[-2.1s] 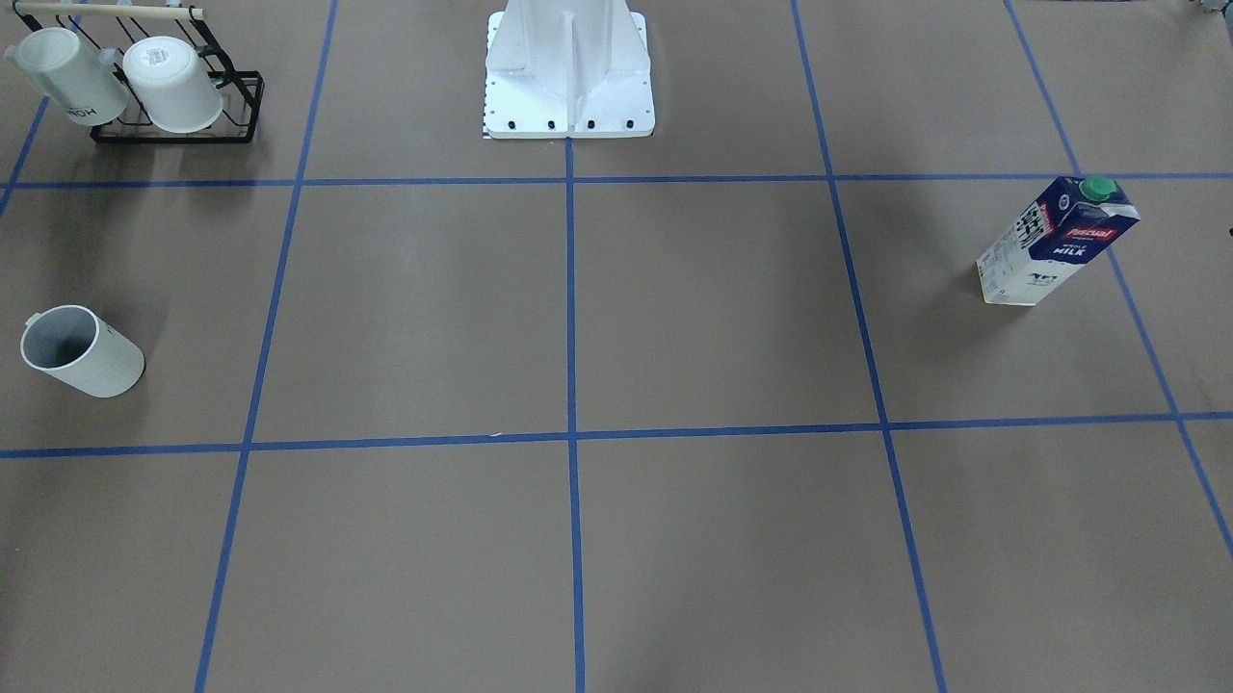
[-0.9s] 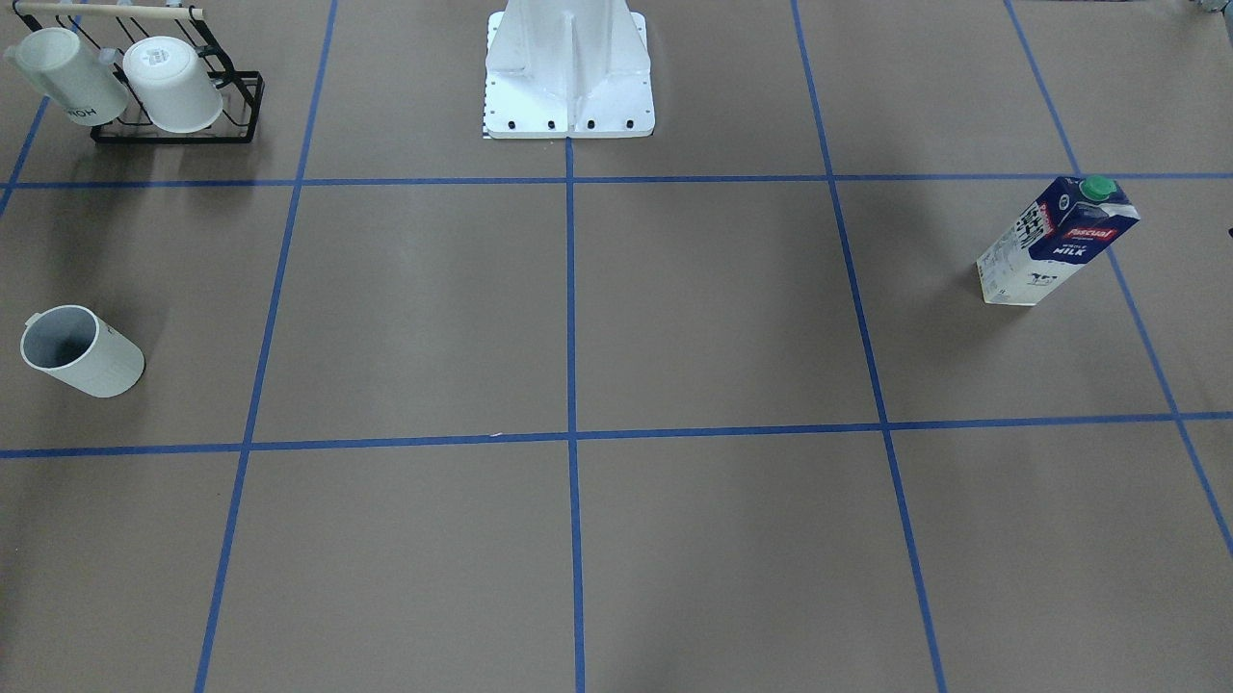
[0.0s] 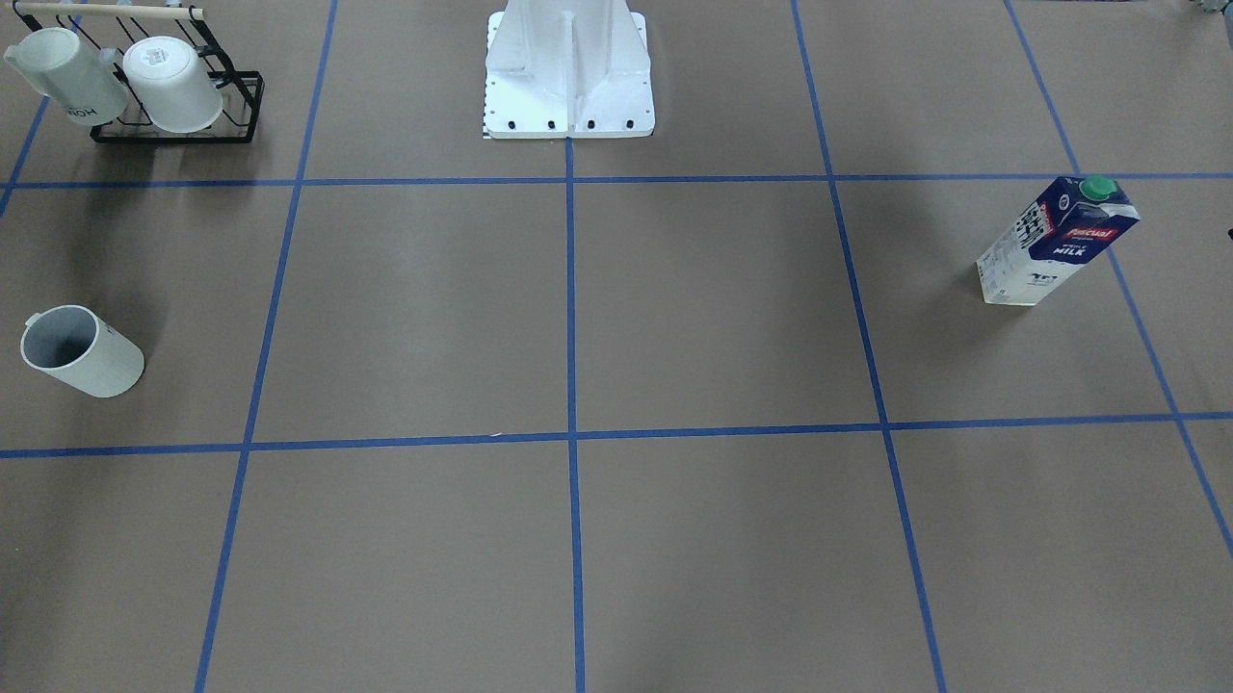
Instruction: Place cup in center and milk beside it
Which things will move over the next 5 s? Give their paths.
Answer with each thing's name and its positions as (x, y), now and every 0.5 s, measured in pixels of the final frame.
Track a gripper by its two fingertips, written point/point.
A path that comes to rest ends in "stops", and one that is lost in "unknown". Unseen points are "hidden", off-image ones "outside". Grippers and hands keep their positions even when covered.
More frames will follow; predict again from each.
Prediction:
white mug with grey interior: (83, 350) (83, 350) (83, 350) (83, 350) (84, 350) (142, 354) (200, 357) (258, 360) (359, 371) (464, 383) (563, 394)
robot's right gripper: outside outside (30, 357)/outside (58, 360)/outside (63, 345)/outside (68, 346)/(13, 357) (56, 350)/(53, 351) (196, 356)/(192, 357) (432, 339)/(429, 339) (520, 365)/(517, 365) (530, 379)/(527, 379)

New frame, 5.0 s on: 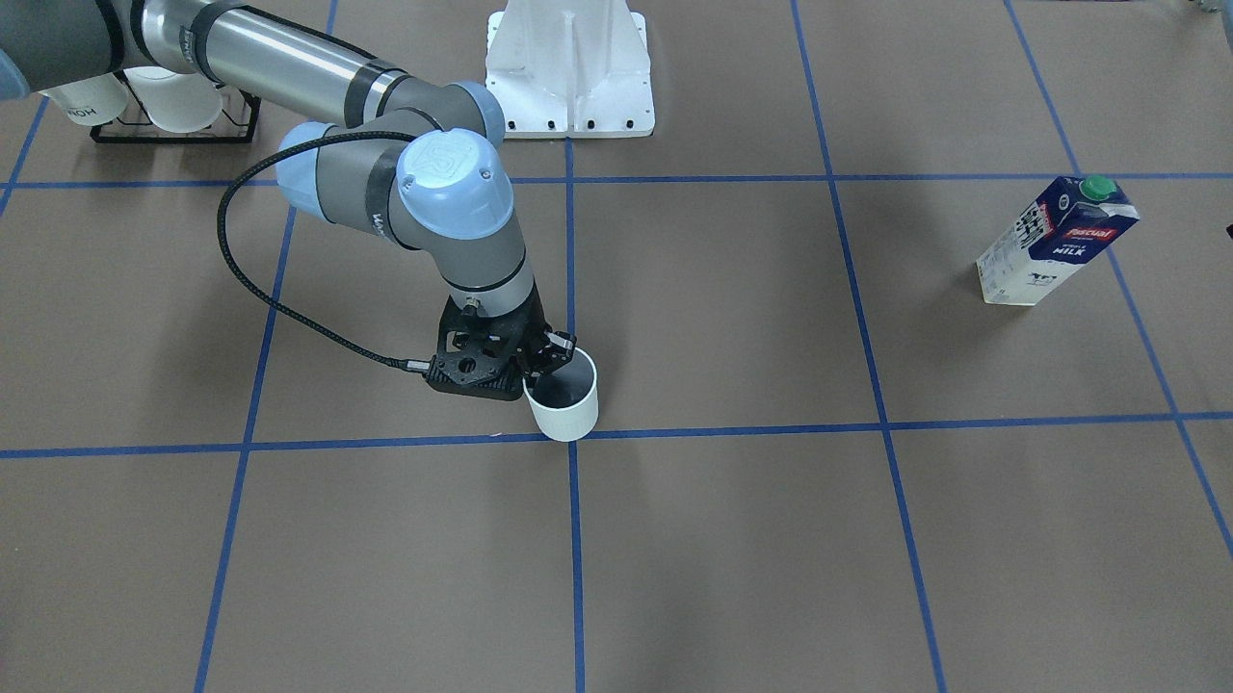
robot's left gripper: outside outside outside outside outside/(1212, 238) (1209, 213)/(1148, 223) (1168, 218)/(1098, 213) (1164, 210)/(1093, 203) (1155, 213)/(1085, 206) (1146, 219)/(1075, 213) (1137, 222)/(1068, 217)
robot's right gripper: (529, 379)/(526, 379) (533, 374)/(530, 374) (534, 372)/(531, 372) (561, 371)/(516, 367) (492, 366)/(417, 361) (395, 364)/(320, 360) (368, 366)/(293, 363) (324, 364)/(248, 363) (166, 337)/(83, 342) (25, 302)/outside (12, 295)/outside

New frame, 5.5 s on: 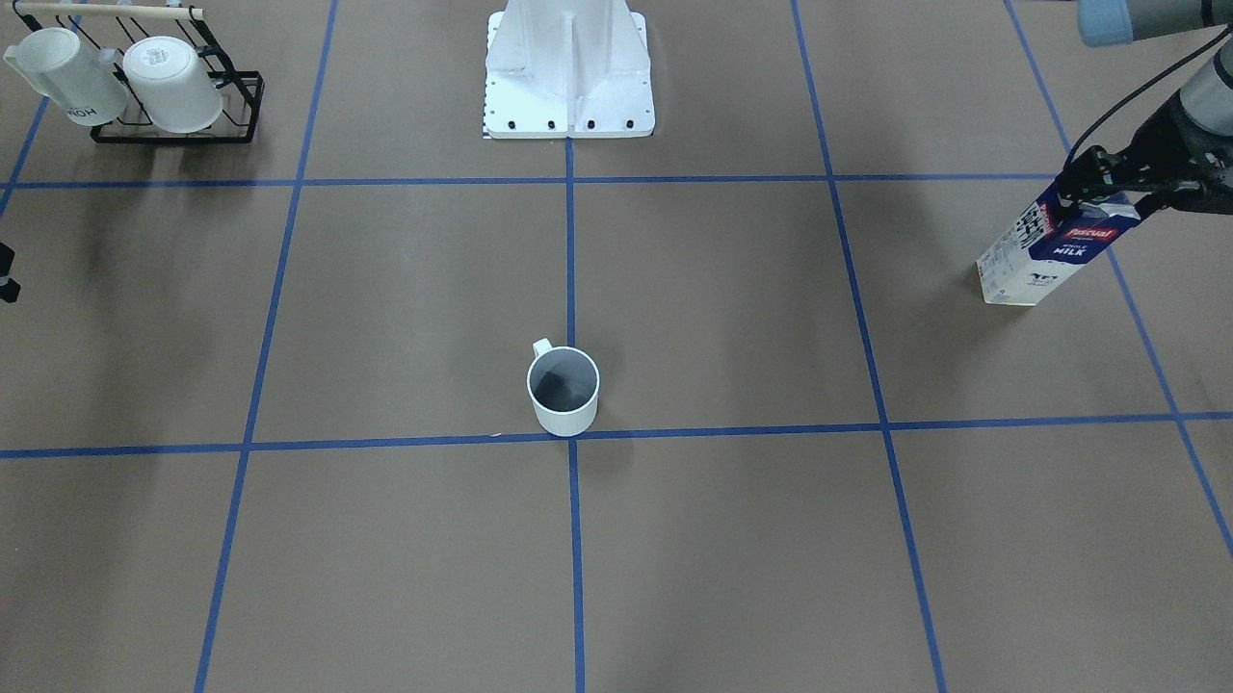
blue and white milk carton with green cap: (1054, 241) (1054, 241) (1052, 242) (1032, 252) (923, 310) (813, 369) (706, 425) (675, 424) (645, 422) stops
robot's left gripper: (1125, 223)/(1057, 217) (1120, 222)/(1054, 216) (1113, 224)/(1057, 219) (1109, 223)/(1057, 217) (1070, 269)/(1014, 266) (892, 343)/(832, 347) (753, 393)/(688, 399) (687, 408)/(623, 410) (678, 403)/(616, 406) (676, 398)/(613, 401) (688, 389)/(604, 392)
robot's right gripper: (13, 296)/outside (14, 299)/outside (15, 301)/outside (16, 301)/outside (9, 300)/outside outside stops

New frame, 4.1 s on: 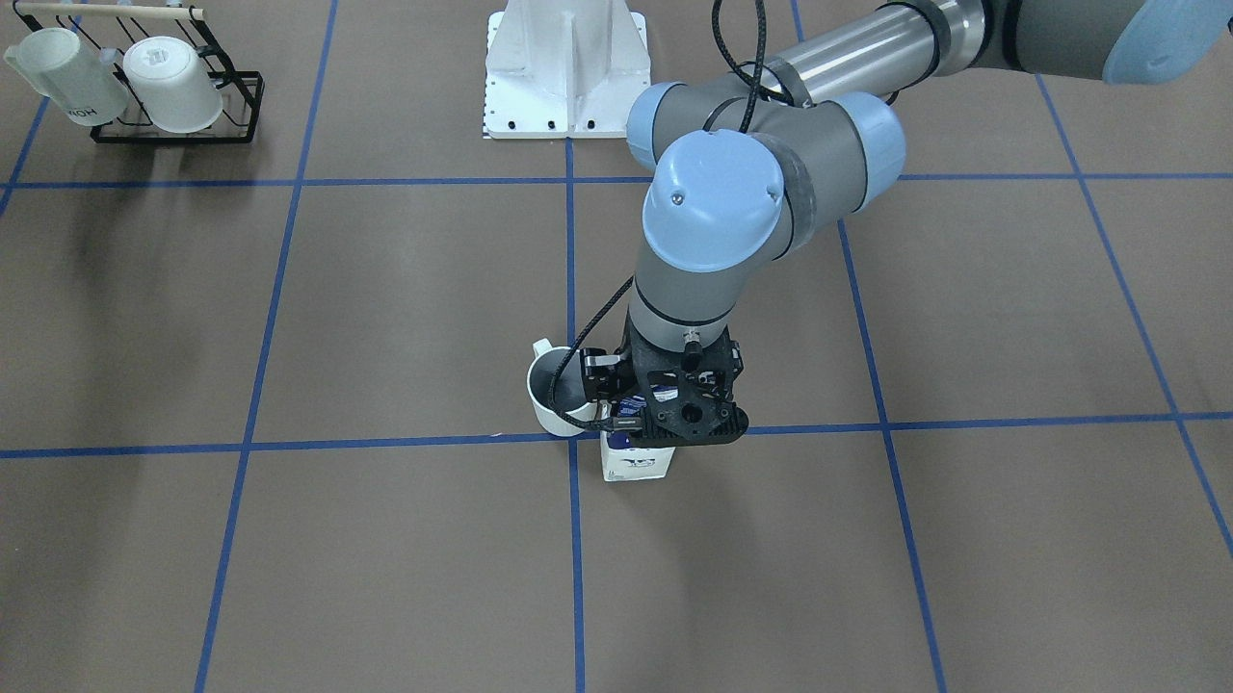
robot's left gripper: (678, 402)/(616, 404) (678, 397)/(612, 400) (693, 381)/(608, 384) (854, 319)/(769, 319) (1076, 297)/(988, 290) (1187, 250)/(1110, 239) outside/(1158, 224) outside/(1167, 226) stops

